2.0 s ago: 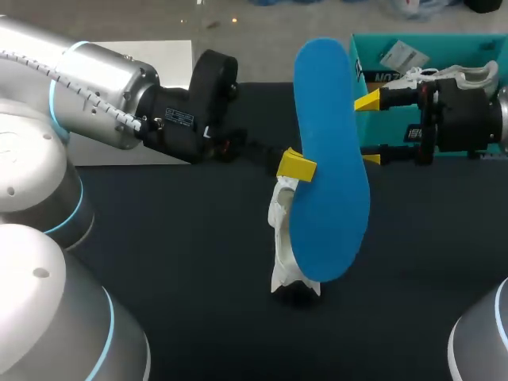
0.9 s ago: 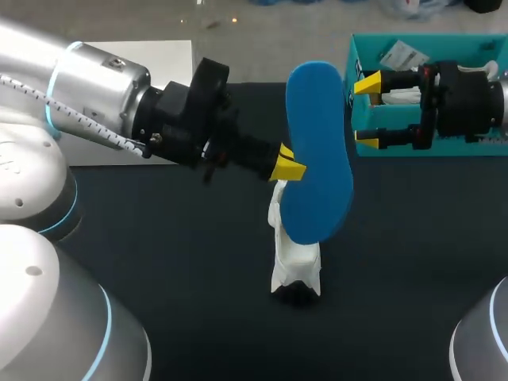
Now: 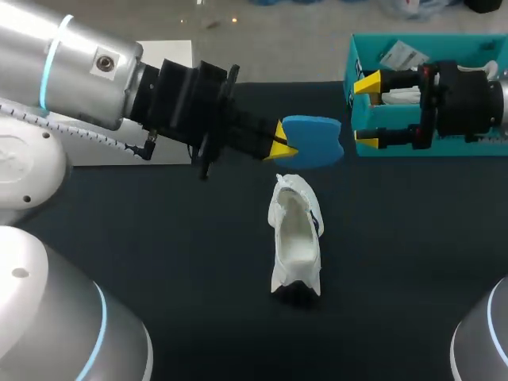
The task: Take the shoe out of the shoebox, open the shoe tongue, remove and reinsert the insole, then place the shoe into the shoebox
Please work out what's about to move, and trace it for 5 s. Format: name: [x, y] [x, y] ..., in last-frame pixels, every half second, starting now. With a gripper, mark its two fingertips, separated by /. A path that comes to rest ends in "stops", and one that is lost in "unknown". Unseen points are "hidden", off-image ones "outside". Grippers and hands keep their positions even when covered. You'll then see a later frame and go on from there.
blue and black insole: [311, 142] [311, 148] [315, 147] [319, 146] [323, 146] [324, 151] [321, 159] [318, 164] [312, 160] [307, 151] [303, 142]
robot's left gripper: [296, 146]/[295, 149] [300, 148]/[299, 151] [297, 145]/[296, 148] [305, 145]/[305, 147] [314, 137]/[314, 139] [307, 125]/[303, 153] [287, 88]/[266, 134] [298, 74]/[267, 118] [306, 69]/[266, 105] [323, 63]/[275, 84] [324, 71]/[269, 77]
robot's right gripper: [354, 91]/[355, 133] [354, 91]/[355, 133] [354, 91]/[355, 133] [342, 92]/[343, 131] [333, 111]/[334, 119] [331, 121]/[332, 123] [327, 130]/[327, 132] [322, 129]/[323, 131] [319, 131]/[320, 134] [308, 120]/[308, 122] [310, 109]/[310, 111]

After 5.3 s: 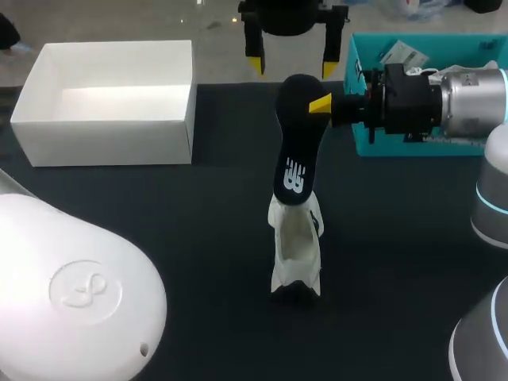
blue and black insole: [300, 137] [301, 135] [302, 135] [303, 136] [304, 137] [304, 136] [302, 127] [300, 118] [299, 120] [294, 128] [290, 131]
robot's left gripper: [321, 75]/[265, 71] [329, 78]/[273, 74] [329, 77]/[272, 75] [338, 65]/[281, 71] [308, 51]/[256, 70] [291, 50]/[251, 84] [284, 66]/[258, 102] [294, 77]/[286, 98] [293, 89]/[292, 92] [290, 97]/[289, 100] [283, 101]/[282, 104]
robot's right gripper: [309, 109]/[309, 112] [309, 108]/[310, 110] [311, 108]/[311, 110] [313, 106]/[313, 108] [314, 107]/[314, 109] [313, 105]/[313, 107] [319, 84]/[318, 87] [308, 87]/[308, 90] [307, 89]/[306, 92] [333, 83]/[336, 112] [370, 84]/[376, 119]

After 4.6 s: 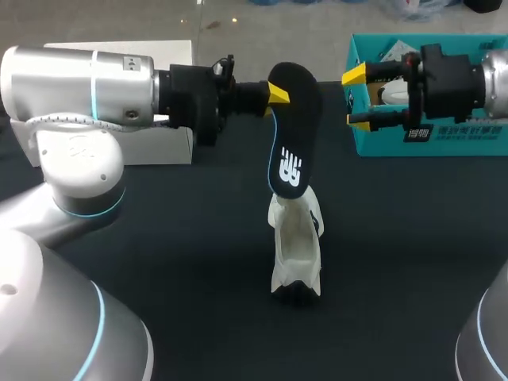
blue and black insole: [293, 129] [289, 131] [285, 133] [281, 132] [276, 119] [277, 117] [277, 117] [277, 149] [267, 156] [259, 156] [262, 167]
robot's left gripper: [287, 99]/[287, 102] [283, 103]/[282, 106] [276, 102]/[276, 105] [271, 104]/[271, 107] [265, 91]/[264, 94] [265, 89]/[265, 92] [265, 89]/[265, 92] [267, 131]/[267, 135] [258, 153]/[258, 157] [258, 150]/[257, 154] [259, 162]/[259, 166]
robot's right gripper: [342, 84]/[347, 117] [370, 83]/[376, 119] [396, 89]/[402, 119] [447, 89]/[458, 122] [459, 102]/[476, 131] stops

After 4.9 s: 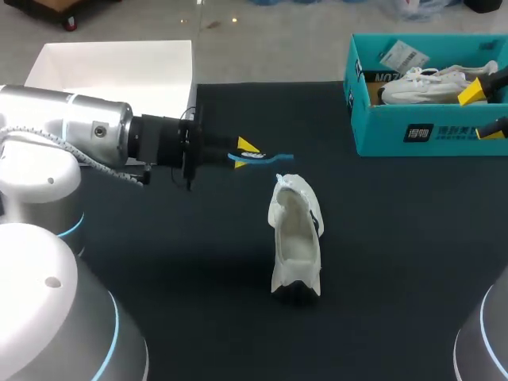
blue and black insole: [260, 158] [271, 202] [275, 215] [280, 226] [287, 231] [294, 235] [300, 239] [304, 239] [304, 242] [296, 246] [297, 246]
robot's left gripper: [258, 154]/[257, 158] [268, 195]/[267, 198] [275, 213]/[274, 216] [274, 227]/[273, 230] [282, 230]/[281, 233] [287, 227]/[286, 230] [299, 228]/[298, 232] [312, 226]/[311, 229] [298, 232]/[297, 235] [291, 240]/[290, 243] [292, 240]/[291, 243]

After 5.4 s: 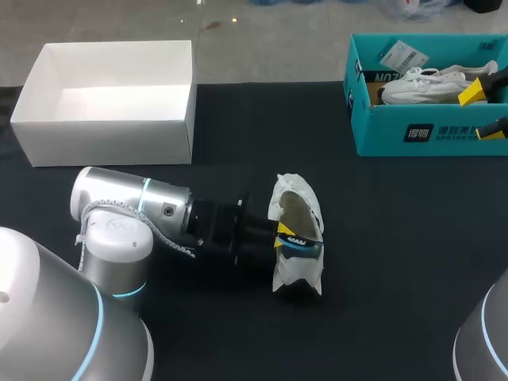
blue and black insole: [301, 244] [301, 244] [303, 242] [303, 242] [302, 242] [299, 239] [297, 234] [299, 233] [300, 229] stops
robot's left gripper: [294, 237]/[293, 240] [294, 237]/[293, 240] [297, 239]/[296, 242] [297, 234]/[296, 237] [301, 231]/[299, 246] [296, 244]/[295, 247] [297, 236]/[296, 238] [301, 233]/[299, 243] [297, 236]/[297, 238] [306, 225]/[303, 239] [301, 238]/[301, 241]

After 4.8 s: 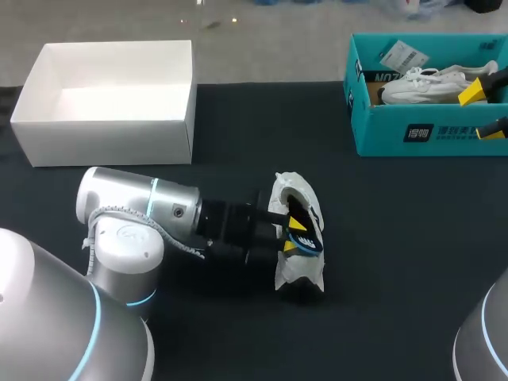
robot's left gripper: [305, 232]/[302, 244] [303, 232]/[302, 235] [304, 225]/[301, 245] [301, 240]/[300, 242] [306, 230]/[305, 238] [297, 241]/[297, 244] [306, 241]/[306, 244] [301, 231]/[299, 245] [296, 240]/[295, 246] [296, 245]/[296, 246] [306, 247]/[305, 248]

